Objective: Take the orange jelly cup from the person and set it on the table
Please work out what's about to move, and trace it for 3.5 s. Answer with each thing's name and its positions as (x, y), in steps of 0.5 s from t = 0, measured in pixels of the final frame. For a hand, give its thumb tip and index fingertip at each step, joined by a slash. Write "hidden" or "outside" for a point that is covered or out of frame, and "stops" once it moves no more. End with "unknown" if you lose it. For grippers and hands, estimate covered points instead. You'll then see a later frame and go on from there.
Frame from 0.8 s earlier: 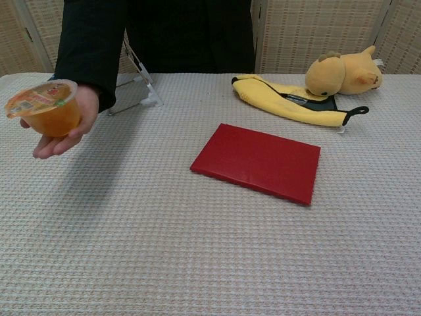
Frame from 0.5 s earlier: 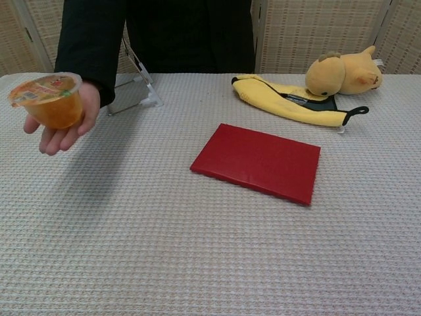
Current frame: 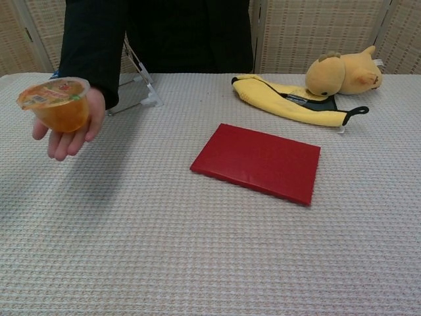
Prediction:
orange jelly cup: (58, 103) (62, 111) (60, 104) (50, 99) (41, 144) (71, 194) (95, 201) (97, 199)
left hand (five-fingered robot hand): outside (26, 136)/(78, 62) (45, 132)/(85, 72) (53, 130)/(86, 80) (43, 181)/(89, 124) (62, 227)/(117, 180) (72, 233)/(136, 179) (14, 202)/(67, 143)
hand (human hand) on the right: (37, 138)/(51, 156) (41, 144)/(56, 163) (38, 141)/(54, 160) (39, 138)/(55, 156) (54, 128)/(67, 146) (57, 125)/(70, 139) (52, 118)/(59, 131) (42, 107)/(41, 117)

